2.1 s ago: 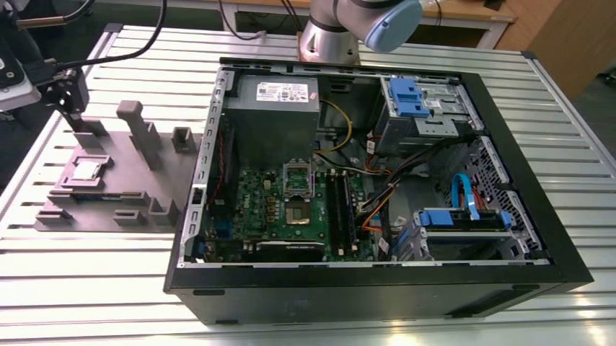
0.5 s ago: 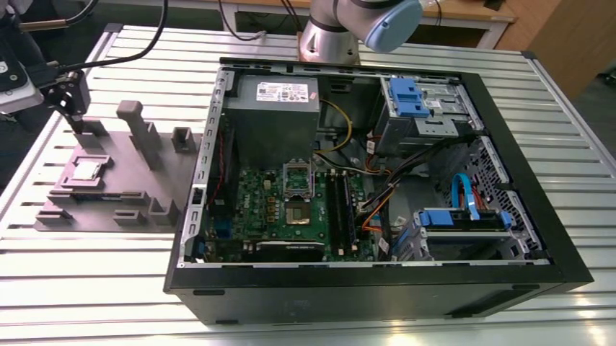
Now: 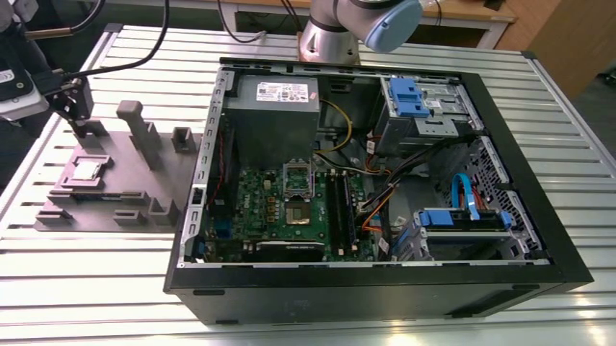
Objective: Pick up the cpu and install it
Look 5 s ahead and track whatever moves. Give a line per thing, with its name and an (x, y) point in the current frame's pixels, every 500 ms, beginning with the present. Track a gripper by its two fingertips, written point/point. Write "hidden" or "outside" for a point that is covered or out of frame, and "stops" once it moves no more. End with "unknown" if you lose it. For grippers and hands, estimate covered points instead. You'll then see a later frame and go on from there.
gripper: (85, 141)/(45, 142) (86, 142)/(45, 143) (86, 144)/(46, 146) (87, 146)/(47, 147) (87, 146)/(47, 147) (88, 147)/(48, 148) (88, 148)/(49, 149) (89, 148)/(49, 149) (90, 149)/(50, 150) stops

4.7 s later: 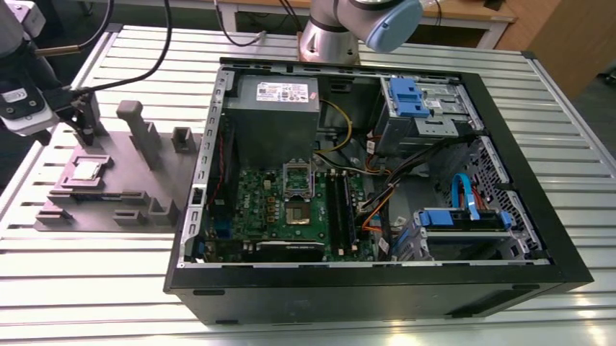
gripper: (92, 147)/(54, 149) (94, 150)/(56, 151) (94, 150)/(56, 152) (94, 150)/(56, 152) (95, 151)/(57, 152) (97, 154)/(59, 155) (99, 157)/(62, 159) (102, 161)/(65, 162) (102, 162)/(66, 164) (103, 165)/(67, 166) (105, 168)/(70, 169)

